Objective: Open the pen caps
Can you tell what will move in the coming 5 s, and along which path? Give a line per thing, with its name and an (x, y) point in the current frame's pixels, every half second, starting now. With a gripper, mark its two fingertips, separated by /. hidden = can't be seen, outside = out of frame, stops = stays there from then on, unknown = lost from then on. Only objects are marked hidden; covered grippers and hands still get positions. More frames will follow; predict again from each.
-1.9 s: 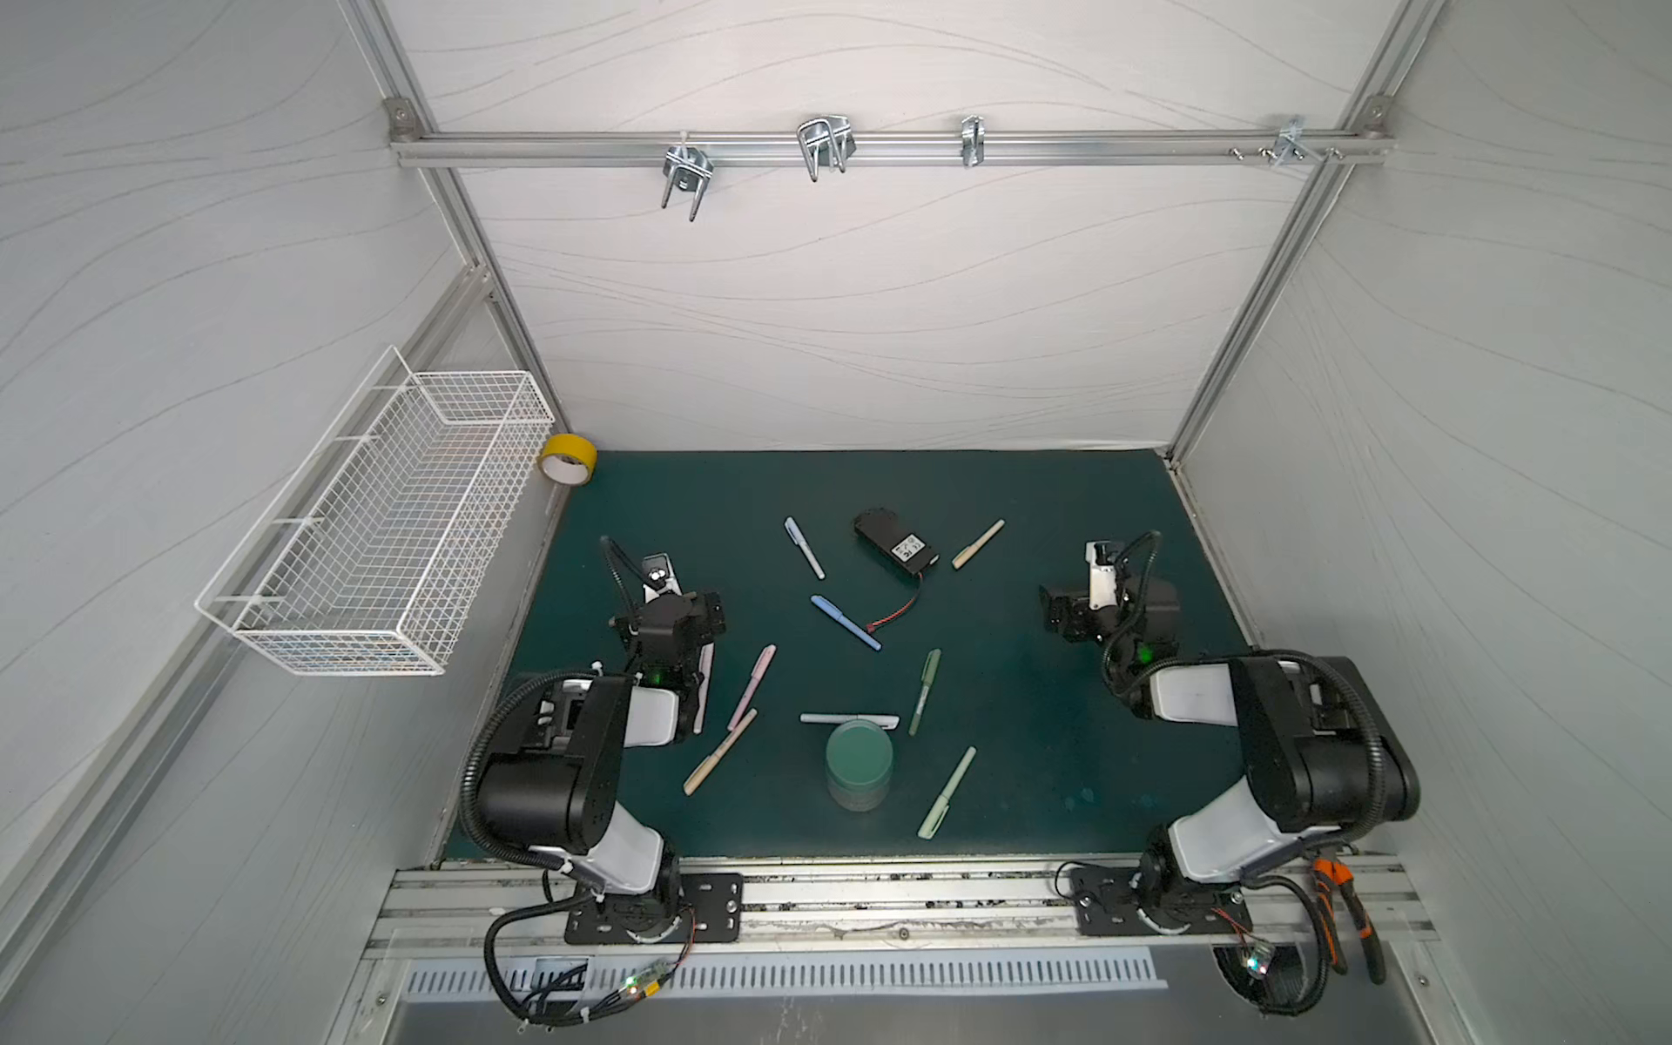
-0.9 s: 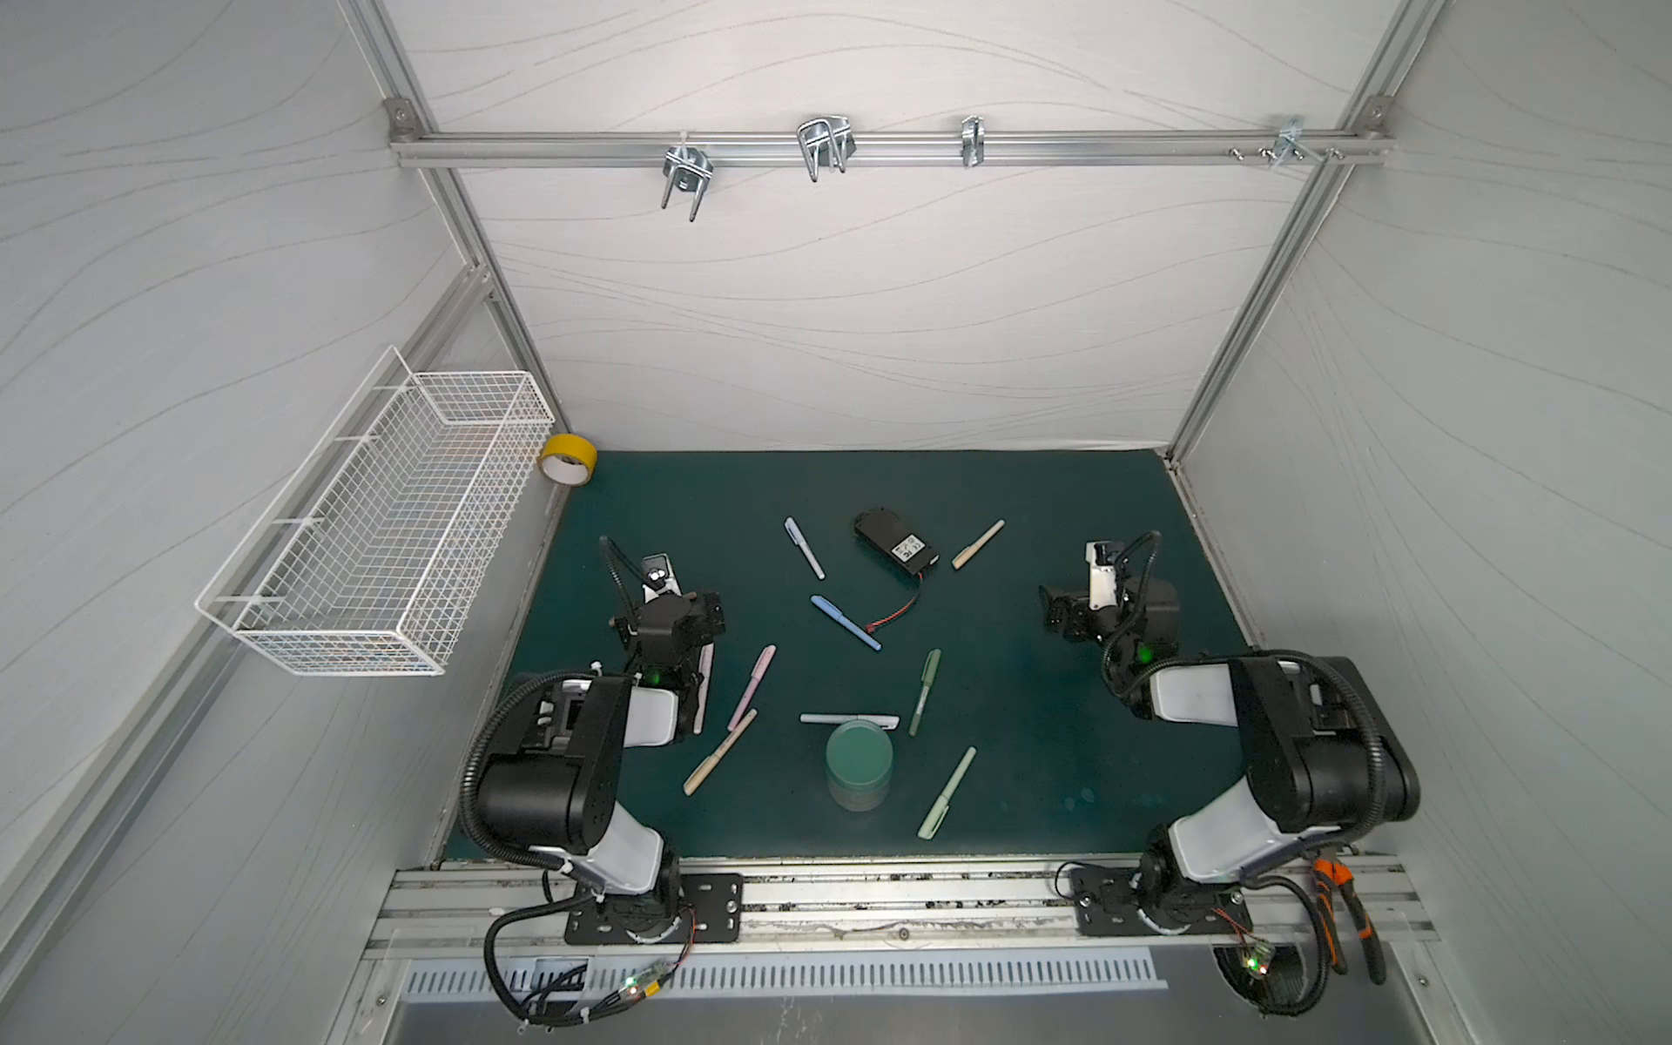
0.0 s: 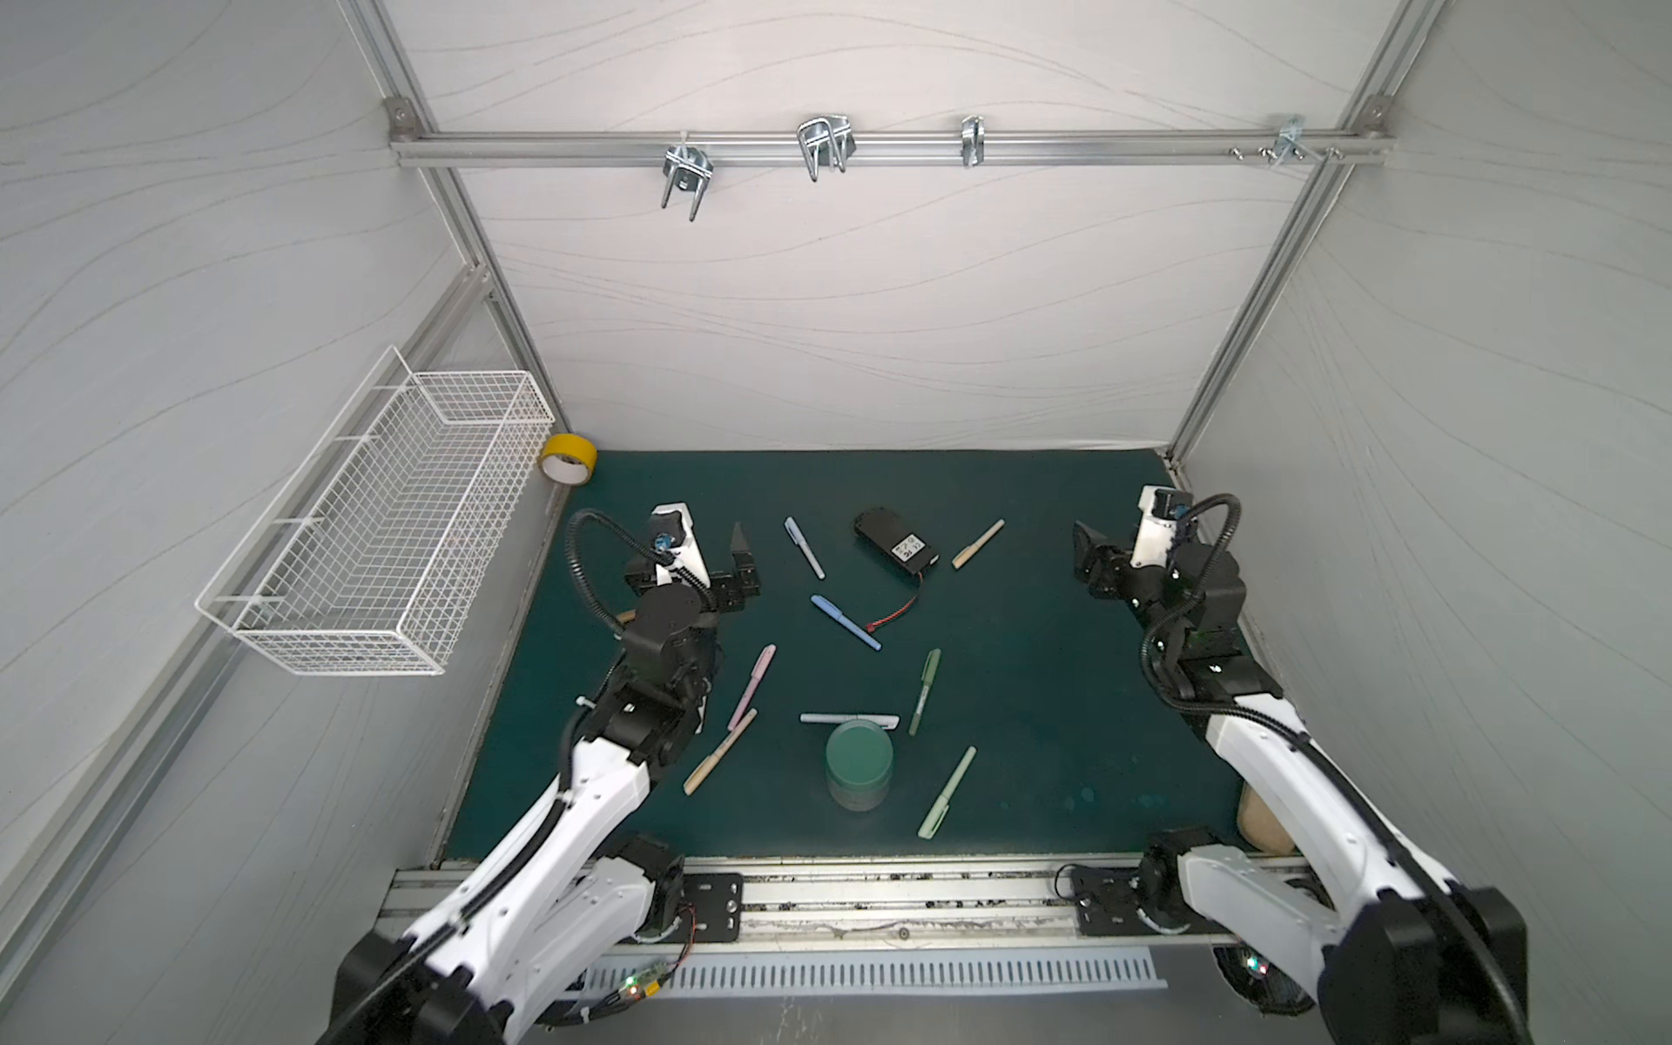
beige pen body: (974, 546) (974, 546) (974, 546) (974, 546) (974, 546) (974, 546) (974, 546) (983, 556) (971, 559) (945, 566) (942, 598)
left gripper: (747, 549)/(737, 525) (784, 600)/(777, 576) (821, 651)/(818, 627) (833, 662)/(832, 637) (841, 666)/(841, 643) (841, 666)/(841, 643) (841, 666)/(841, 643) (840, 666)/(840, 643) (837, 661)/(837, 637) (842, 655)/(841, 631) (863, 658)/(860, 636)
right gripper: (1076, 556)/(1076, 522) (1032, 599)/(1032, 570) (988, 642)/(988, 618) (989, 592)/(980, 573) (990, 546)/(974, 528) (987, 546)/(969, 530) (985, 543)/(977, 536) (988, 552)/(979, 549) (972, 561)/(969, 558) (944, 579)/(950, 570) (938, 608)/(943, 598)

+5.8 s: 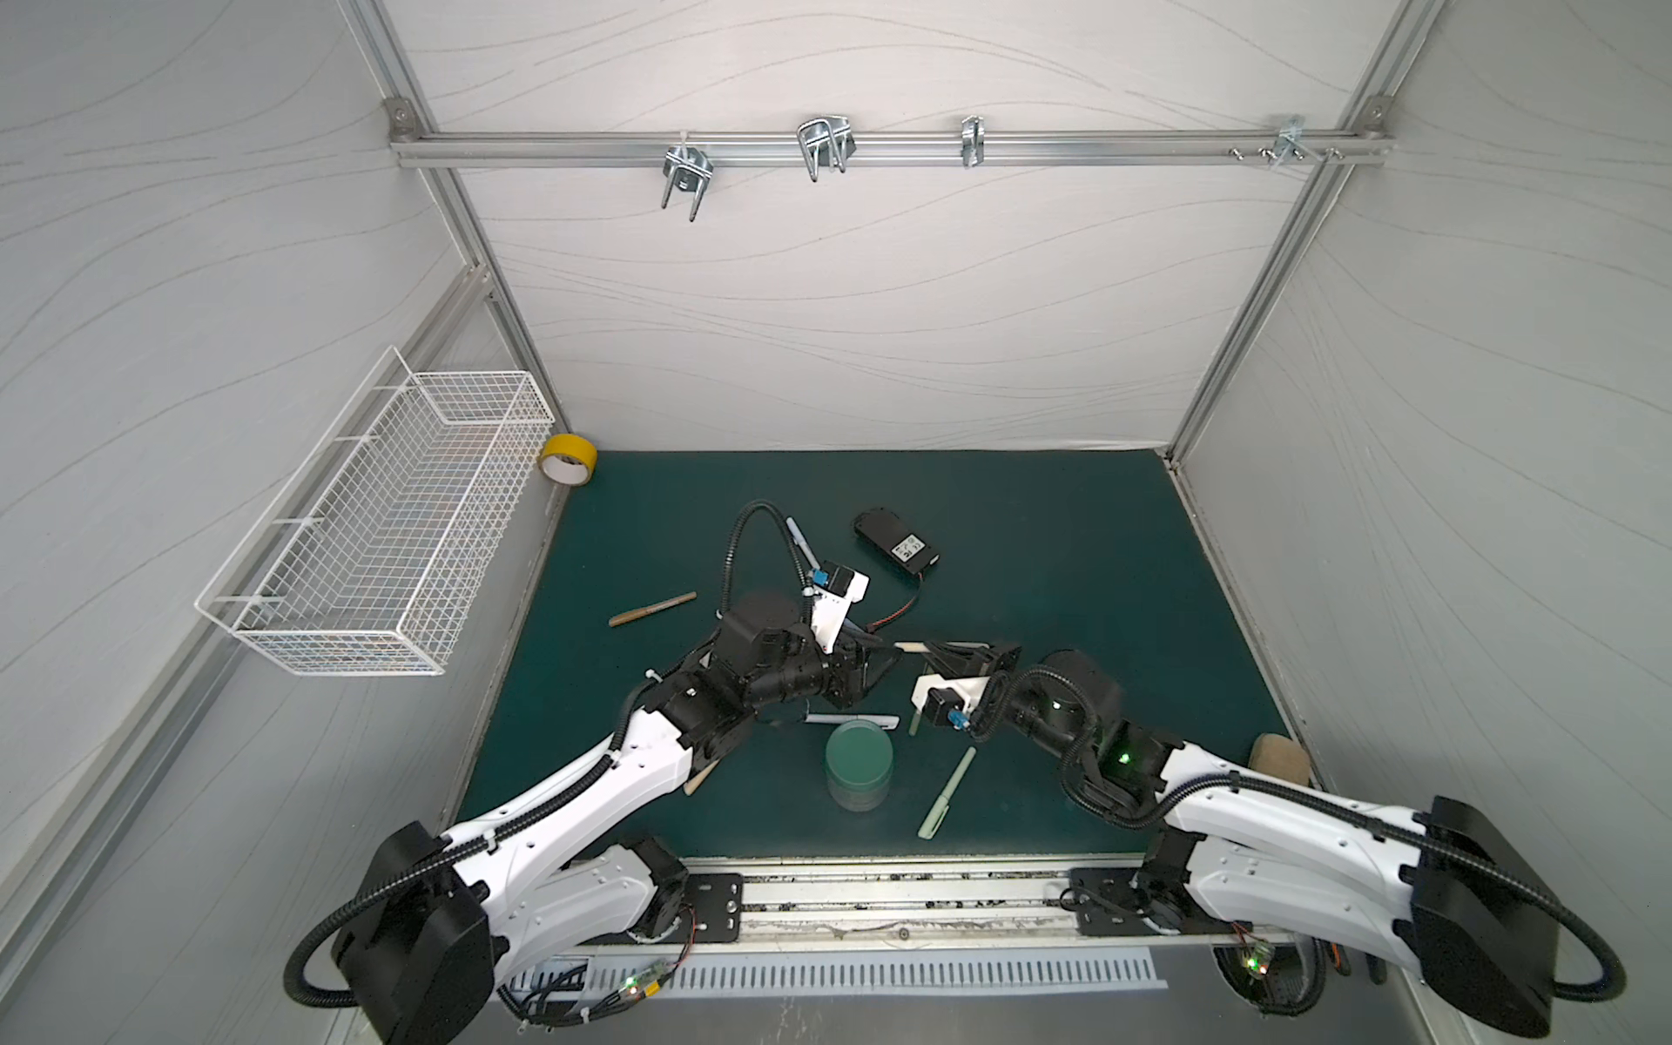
beige pen body: (938, 648) (930, 653) (925, 656) (923, 656) (908, 631) (889, 606) (883, 601) (883, 601) (885, 599) (889, 594) (937, 576)
beige pen cap: (972, 648) (964, 651) (959, 653) (957, 653) (939, 622) (918, 590) (912, 583) (912, 583) (913, 581) (916, 576) (963, 549)
left gripper: (896, 664)/(891, 643) (904, 661)/(899, 645) (906, 661)/(902, 647) (908, 659)/(906, 650) (893, 638)/(889, 630) (872, 620)/(867, 612) (865, 617)/(860, 609) (865, 617)/(860, 609) (865, 619)/(859, 609) (865, 623)/(857, 609) (862, 633)/(850, 616)
right gripper: (930, 656)/(930, 643) (922, 661)/(922, 648) (917, 664)/(917, 651) (919, 667)/(920, 647) (929, 664)/(925, 642) (931, 669)/(927, 648) (905, 657)/(912, 639) (873, 630)/(889, 615) (868, 614)/(882, 601) (869, 608)/(881, 597) (925, 590)/(932, 579)

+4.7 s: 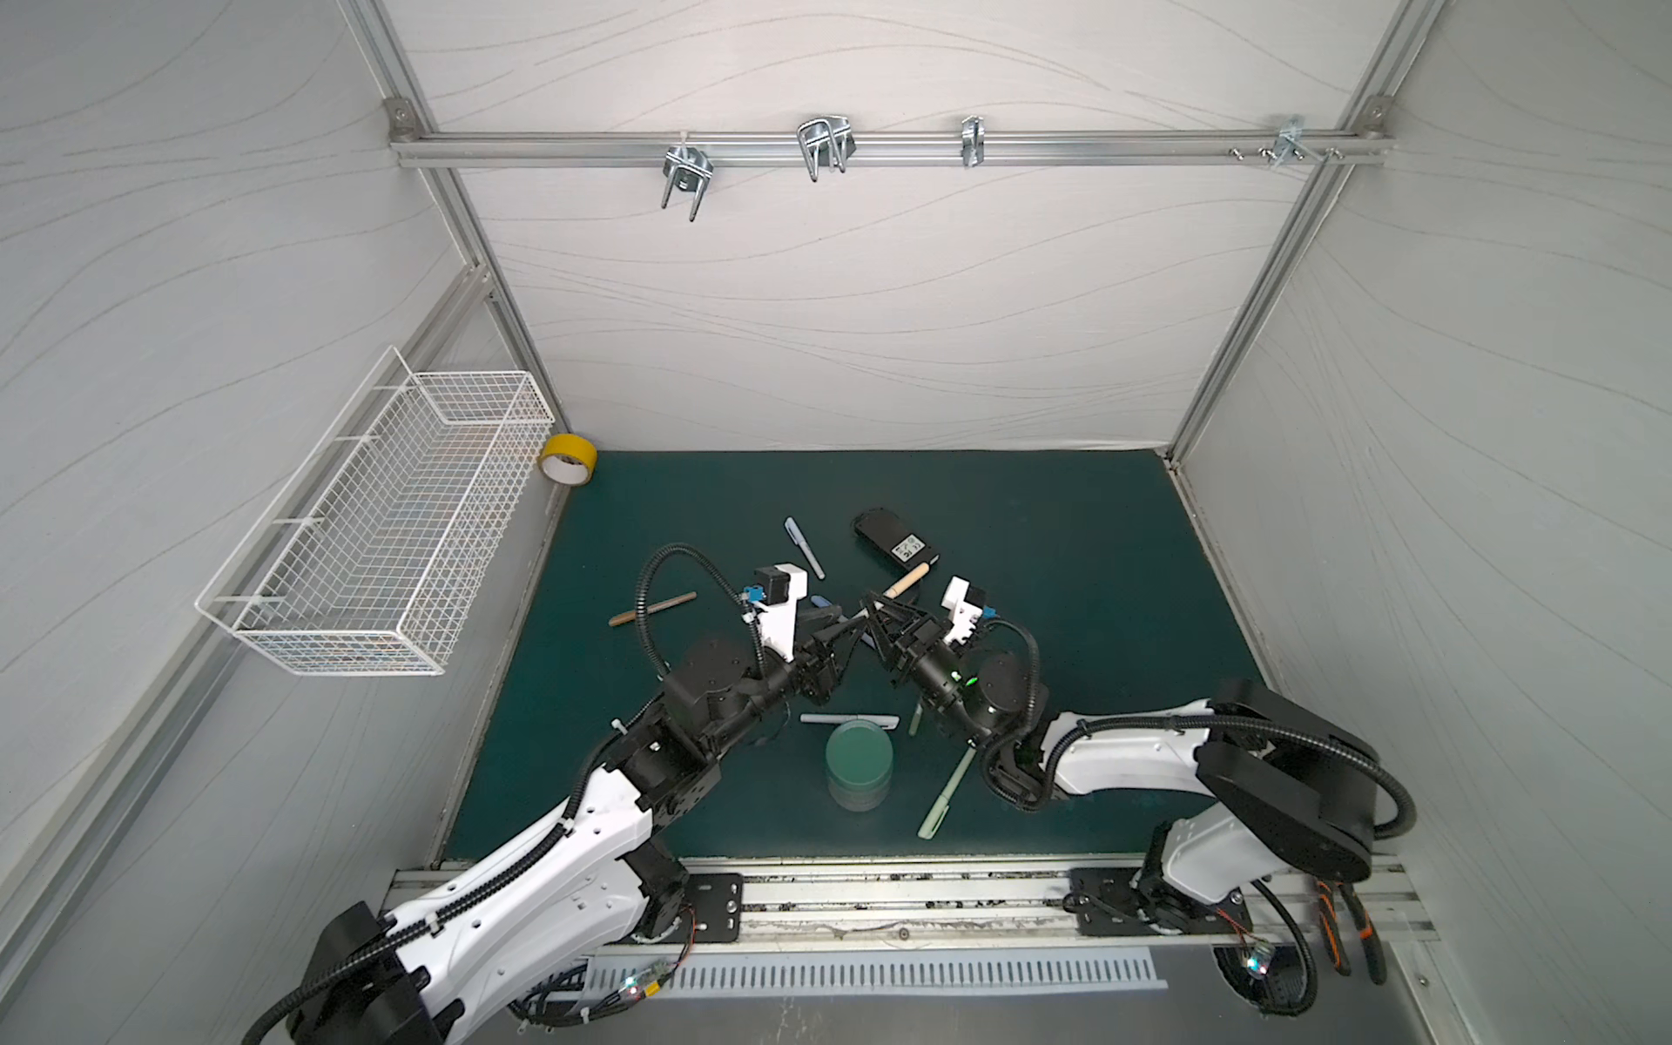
beige pen body: (891, 593) (948, 583) (947, 624) (926, 658) (914, 673) (904, 684) (905, 678) stops
beige pen cap: (917, 575) (966, 550) (946, 583) (917, 620) (902, 636) (889, 647) (888, 644) (888, 639) stops
left gripper: (865, 624)/(857, 609) (865, 635)/(855, 618) (880, 650)/(876, 632) (892, 662)/(892, 642) (899, 665)/(899, 644) (899, 664)/(897, 643) (900, 658)/(895, 638) (901, 653)/(894, 634) stops
right gripper: (870, 606)/(880, 596) (938, 599)/(943, 587) (942, 642)/(944, 629) (923, 675)/(923, 662) (909, 687)/(909, 674) (899, 697)/(899, 684) (900, 692)/(900, 679) stops

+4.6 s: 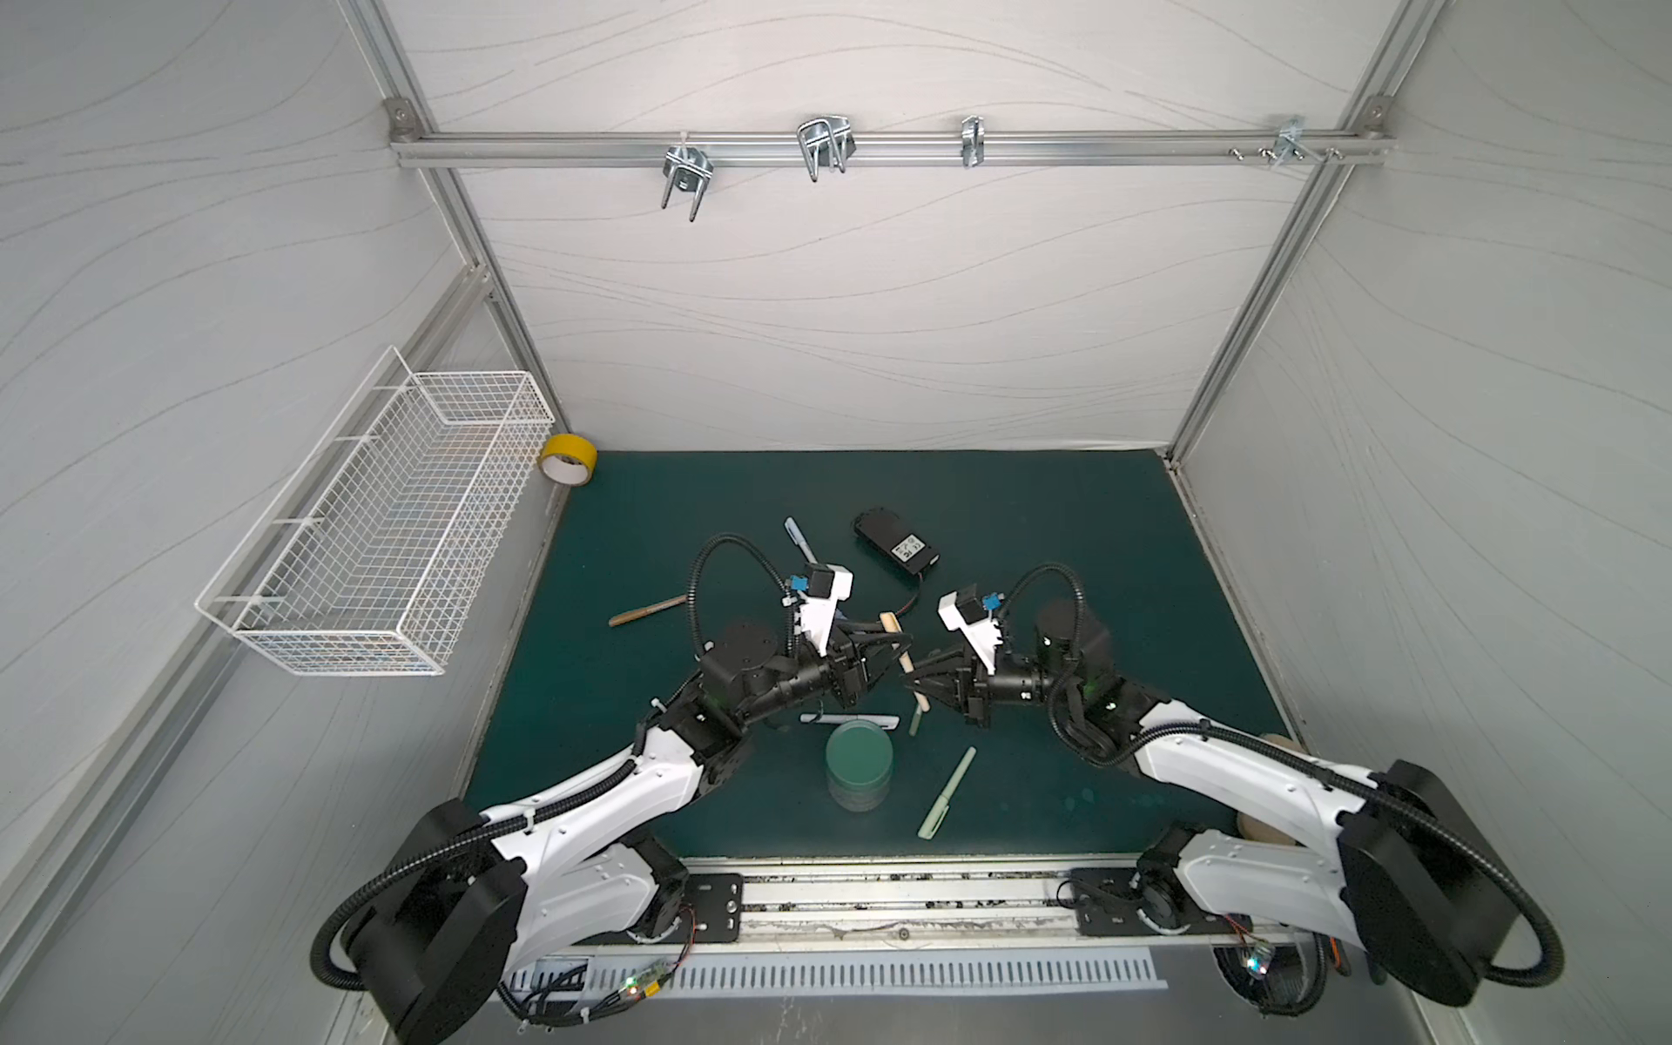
beige pen body: (909, 666) (909, 666) (898, 663) (889, 661) (888, 661) (891, 661) (876, 651) (875, 655) (863, 651) (864, 655) (874, 660)
beige pen cap: (894, 630) (896, 630) (876, 627) (861, 627) (860, 629) (860, 632) (845, 627) (841, 632) (829, 630) (824, 631) (803, 622)
left gripper: (904, 645)/(899, 635) (907, 645)/(901, 635) (889, 643)/(884, 632) (874, 643)/(868, 632) (870, 643)/(865, 632) (872, 645)/(867, 635) (860, 638)/(855, 630) (857, 642)/(852, 632) (847, 640)/(842, 630) (842, 642)/(837, 631) (823, 632)/(818, 622)
right gripper: (904, 682)/(904, 669) (904, 682)/(904, 669) (895, 676)/(896, 666) (891, 674)/(894, 661) (891, 672)/(896, 661) (898, 671)/(901, 661) (872, 657)/(879, 649) (882, 668)/(887, 658) (866, 661)/(874, 653) (871, 667)/(877, 658) (881, 672)/(887, 662)

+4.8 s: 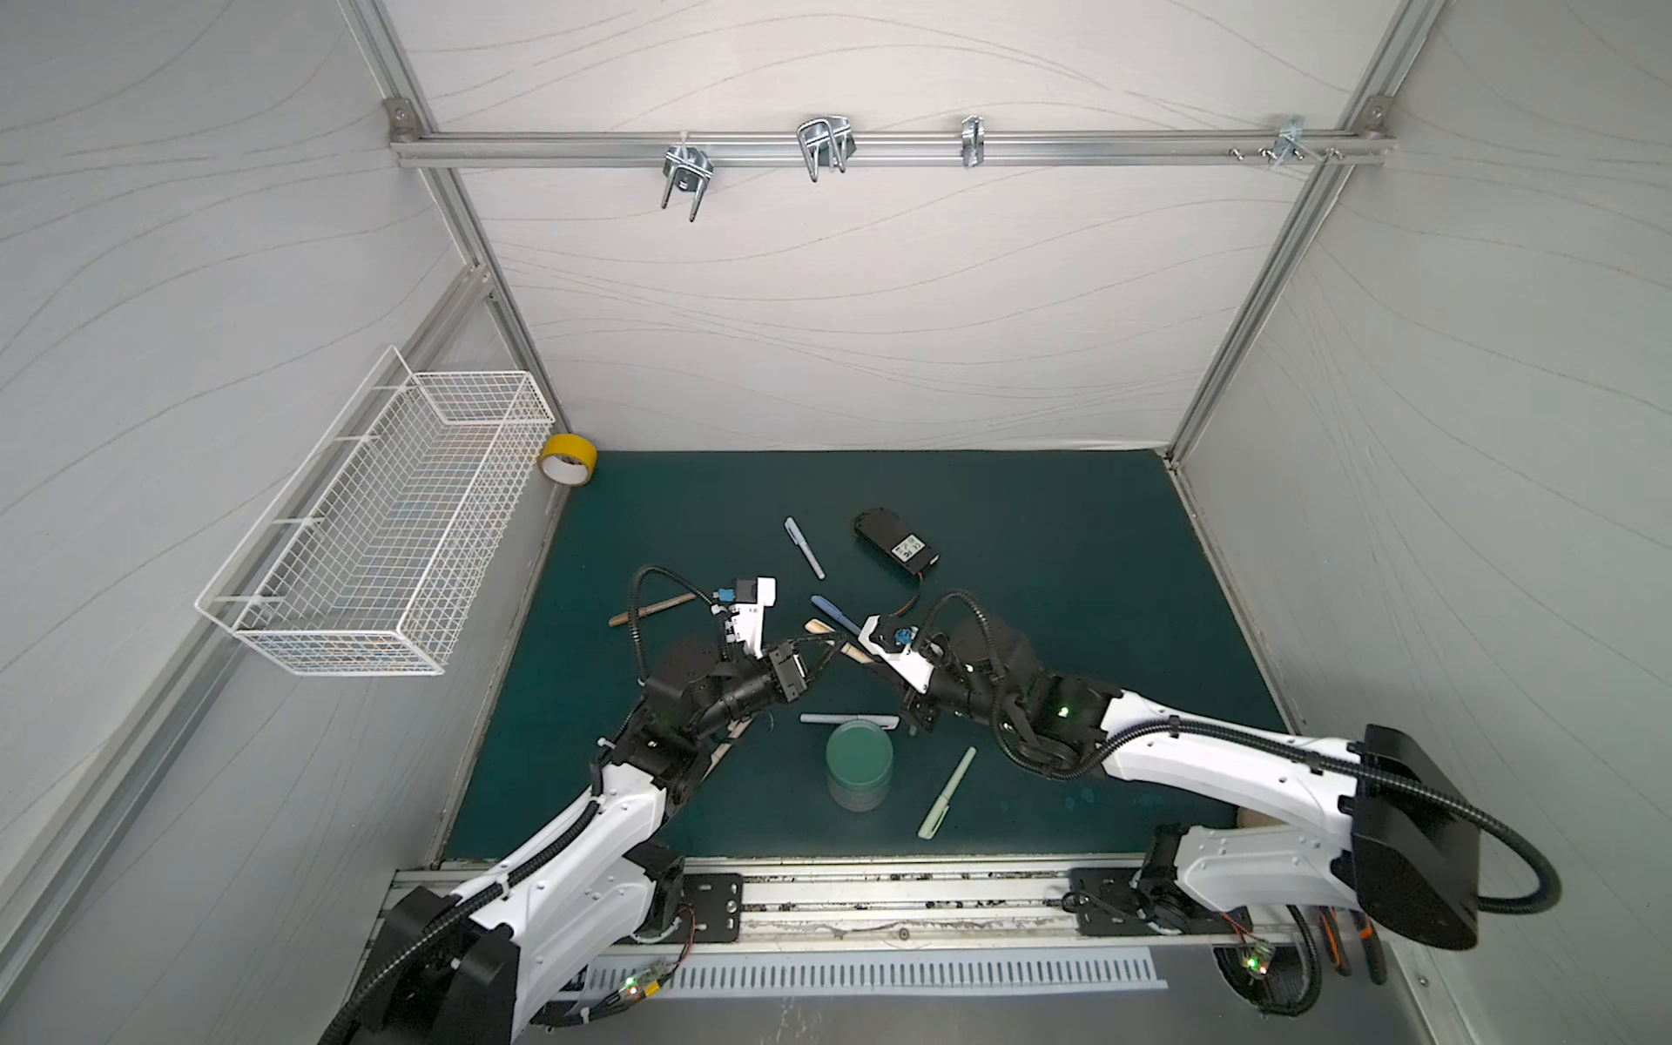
beige pen body: (865, 658) (894, 665) (959, 625) (1014, 620) (1022, 632) stops
beige pen cap: (820, 632) (769, 601) (741, 595) hidden hidden hidden hidden hidden (742, 588) stops
left gripper: (839, 643)/(833, 632) (791, 612)/(786, 601) (766, 608)/(761, 597) (763, 619)/(756, 609) (767, 613)/(759, 603) (760, 607)/(752, 599) (760, 600)/(743, 602) (774, 616)/(763, 603) (780, 637)/(773, 611) (773, 648)/(765, 622) (773, 649)/(766, 622)
right gripper: (875, 671)/(880, 661) (894, 673)/(901, 665) (962, 643)/(970, 635) (1013, 641)/(1021, 631) (1019, 649)/(1027, 638) (1019, 648)/(1029, 640) (1017, 644)/(1031, 636) (982, 649)/(986, 632) (922, 625)/(917, 601) (849, 579)/(852, 556) (817, 568)/(828, 549)

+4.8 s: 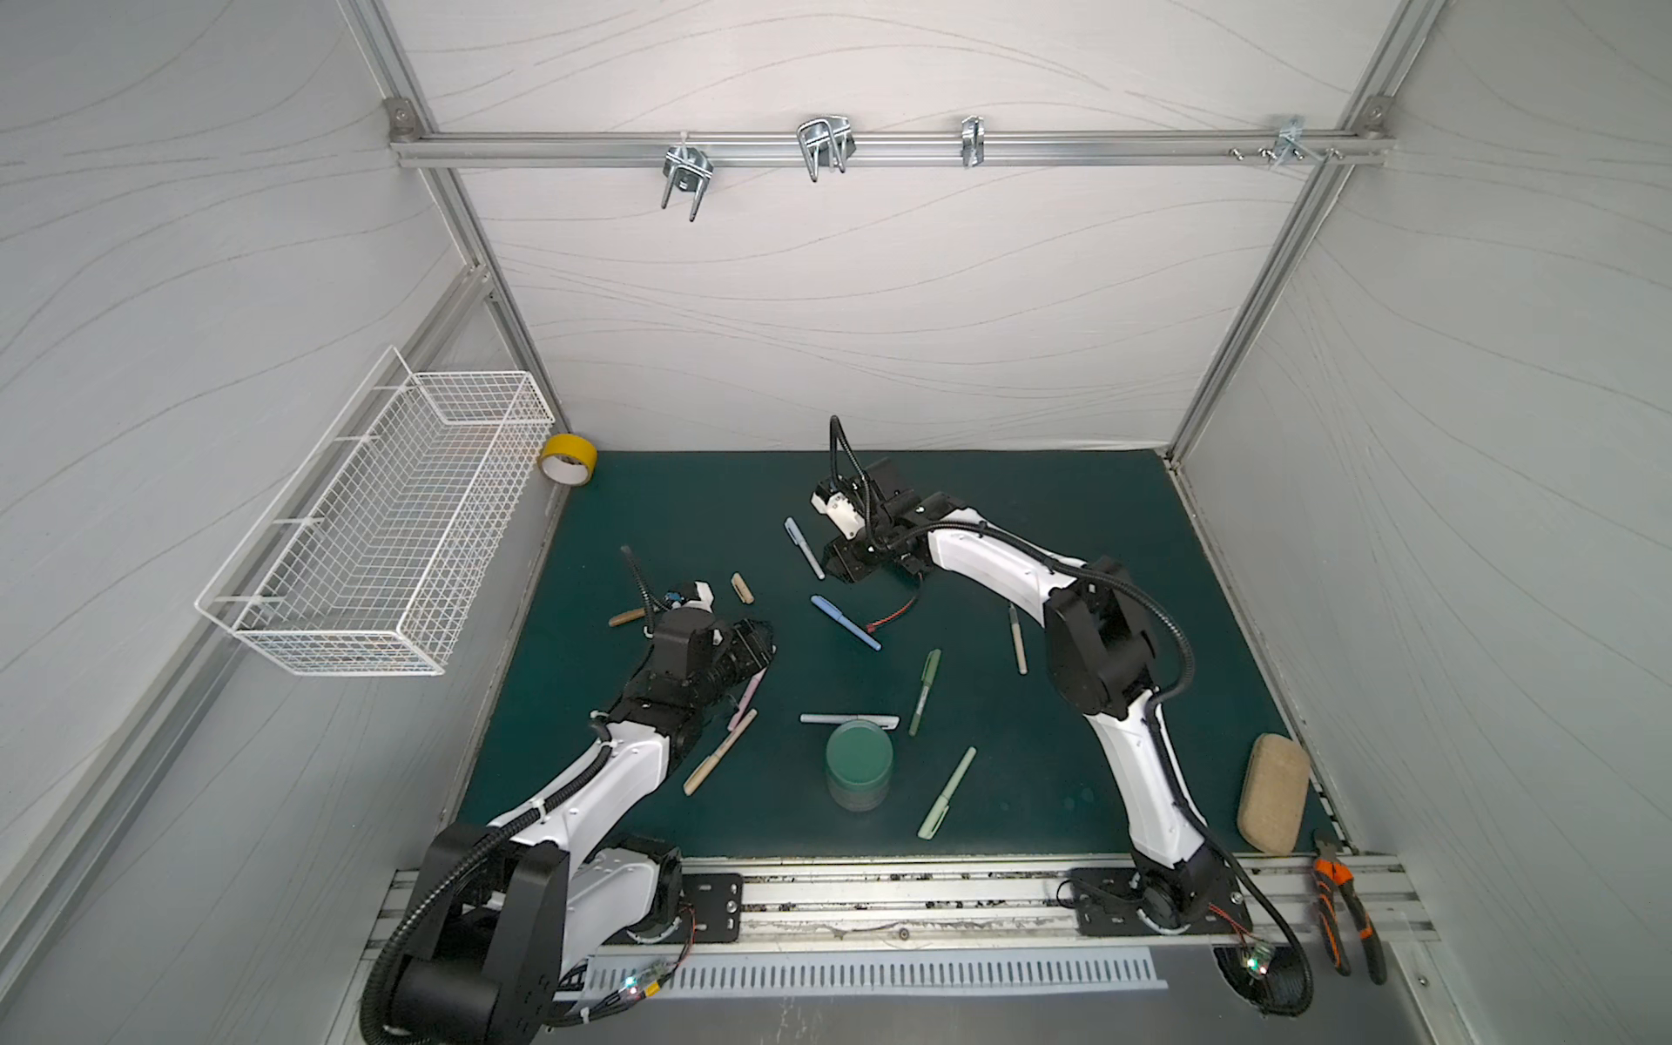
pale blue pen: (805, 549) (805, 549) (805, 549) (805, 549) (821, 536) (867, 544) (920, 611) (899, 617) (880, 632) (866, 647) (865, 651)
left gripper: (773, 648)/(765, 622) (773, 650)/(767, 623) (773, 652)/(768, 625) (774, 653)/(768, 627) (779, 646)/(771, 620) (798, 631)/(789, 606) (833, 622)/(823, 601) (844, 617)/(833, 598) (852, 624)/(841, 606) stops
right gripper: (820, 570)/(831, 549) (812, 566)/(824, 550) (808, 563)/(819, 552) (811, 562)/(819, 554) (833, 558)/(841, 550) (886, 580)/(894, 573) (940, 653)/(948, 645) (920, 658)/(927, 651) (904, 671)/(912, 661) (892, 684)/(900, 673) (889, 687)/(897, 677)

